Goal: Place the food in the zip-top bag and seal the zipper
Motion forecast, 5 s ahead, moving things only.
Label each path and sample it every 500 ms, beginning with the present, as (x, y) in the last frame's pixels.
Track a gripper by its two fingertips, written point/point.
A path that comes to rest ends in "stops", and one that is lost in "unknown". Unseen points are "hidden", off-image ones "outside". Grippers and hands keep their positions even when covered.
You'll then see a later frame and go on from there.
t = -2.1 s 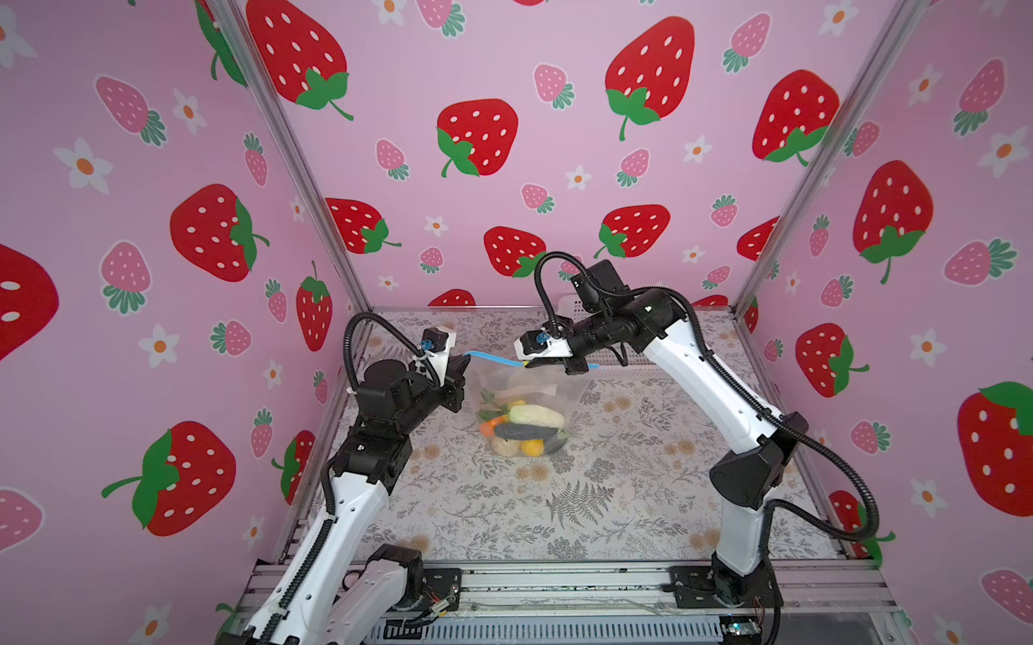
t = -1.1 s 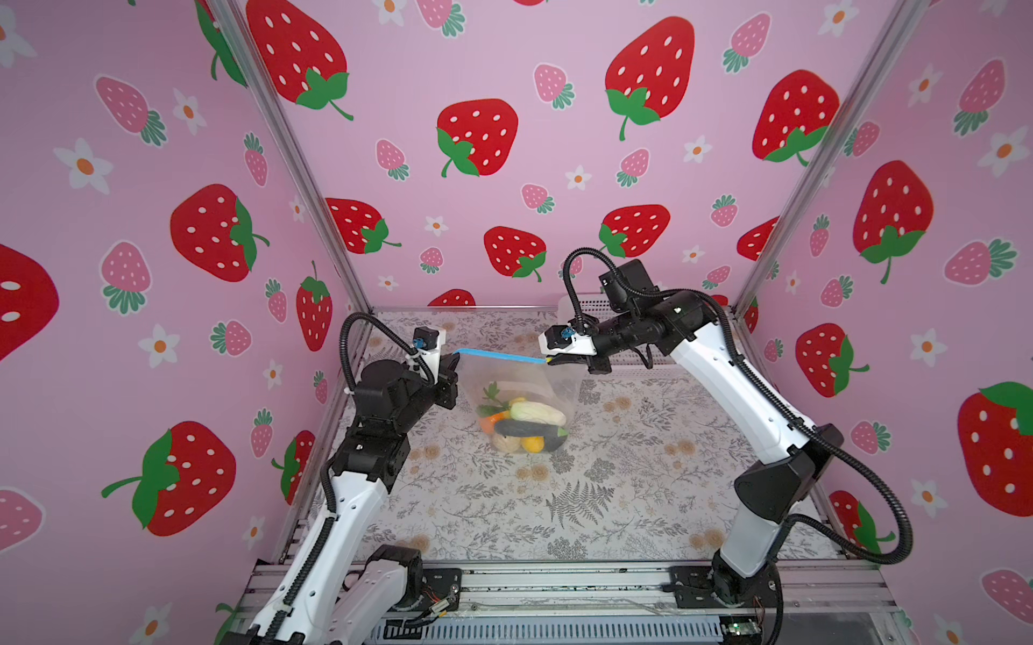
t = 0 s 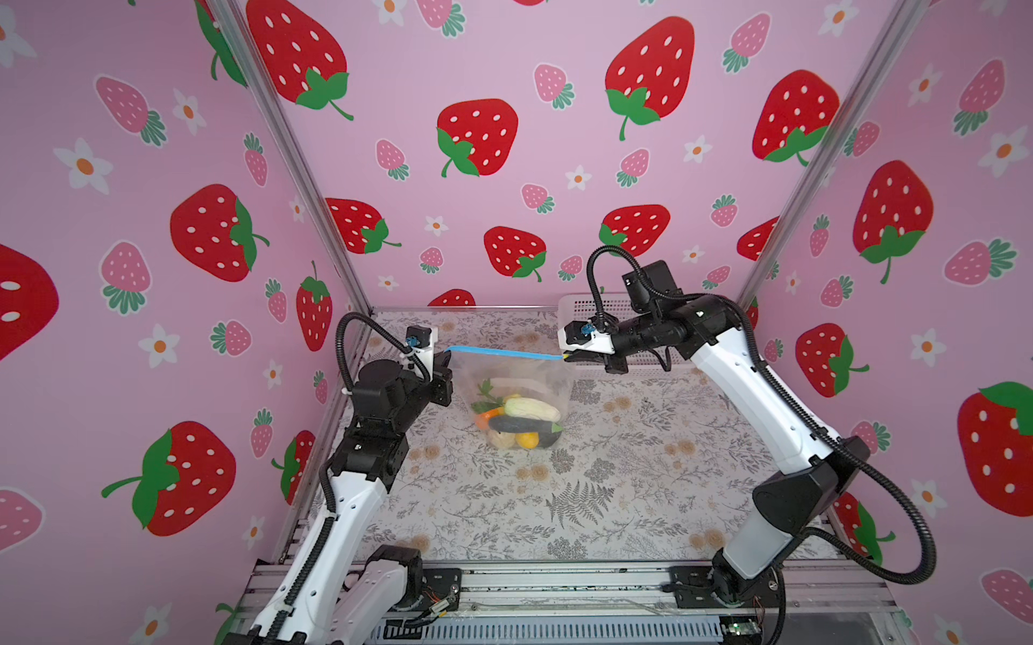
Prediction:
clear zip-top bag with blue zipper and toy food: (516, 397) (515, 397) (509, 398) (501, 398) (494, 398) (492, 400) (492, 400) (492, 400) (492, 398) (504, 384) (515, 370)
robot's left gripper: (447, 353)/(448, 353) (447, 353)/(448, 353) (441, 353)/(442, 353) (443, 353)/(444, 354) (449, 358)/(450, 359) (452, 359)/(453, 359) (455, 359)/(456, 359) (455, 358)/(457, 360) (428, 357)/(468, 374) (430, 369)/(469, 381) (411, 378)/(453, 377)
robot's right gripper: (565, 356)/(564, 354) (564, 357)/(564, 355) (559, 376)/(557, 354) (534, 365)/(532, 333) (517, 364)/(517, 341) (512, 365)/(512, 350) (510, 359)/(510, 354) (510, 357)/(510, 356) (509, 352)/(509, 352) (508, 341)/(508, 340) (516, 319)/(516, 319)

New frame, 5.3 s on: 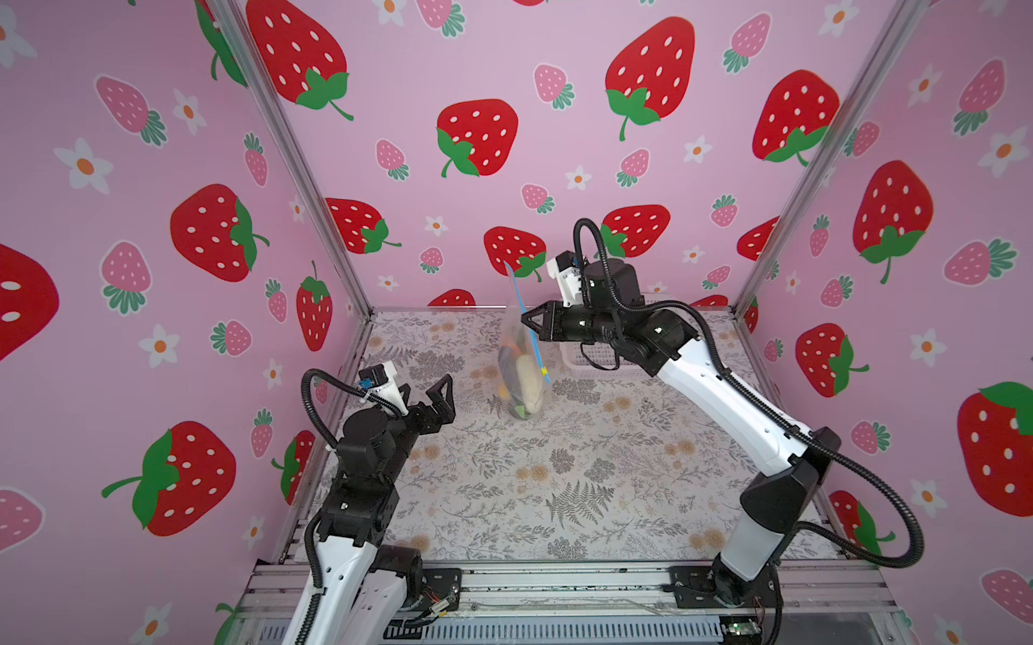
clear zip-top bag with blue zipper and toy food: (521, 363) (529, 390) (518, 408) (518, 419) (553, 433) (566, 445) stops
robot's left gripper: (410, 386)/(449, 377) (408, 390)/(445, 374) (404, 400)/(442, 382) (409, 404)/(446, 385) (432, 409)/(466, 391) (446, 411)/(481, 396) (485, 407)/(518, 400) (521, 417)/(552, 418) (528, 425)/(558, 425) (532, 432)/(563, 432) (533, 442)/(566, 449)
robot's right gripper: (520, 317)/(520, 317) (529, 339)/(529, 339) (501, 357)/(501, 357) (566, 395)/(566, 395) (612, 424)/(612, 425) (632, 453)/(632, 453) (629, 433)/(629, 433) (625, 425)/(631, 429) (624, 413)/(633, 419) (625, 405)/(635, 411) (626, 396)/(637, 402)

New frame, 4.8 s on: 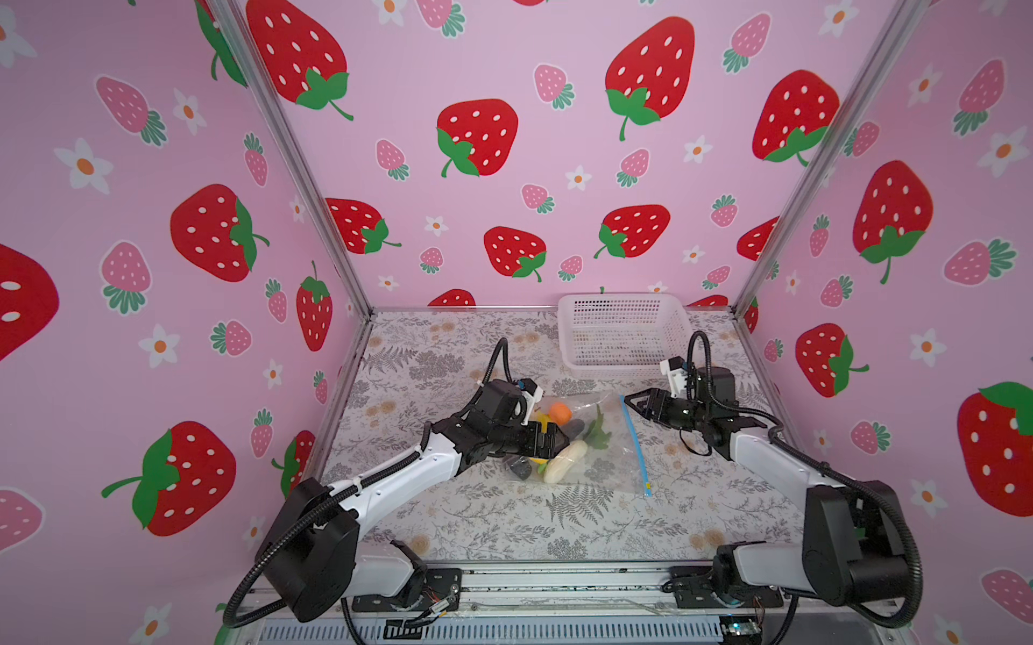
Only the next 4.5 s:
robot's left gripper: (536, 439)/(568, 442) (527, 435)/(561, 444) (480, 397)/(520, 401) (427, 393)/(469, 394) (416, 404)/(451, 404) (417, 402)/(451, 400) stops
robot's right gripper: (625, 398)/(636, 404) (630, 388)/(642, 393) (660, 371)/(680, 373) (682, 382)/(709, 383) (692, 386)/(722, 389) (689, 402)/(718, 404) (687, 386)/(719, 389) (680, 388)/(720, 391) stops

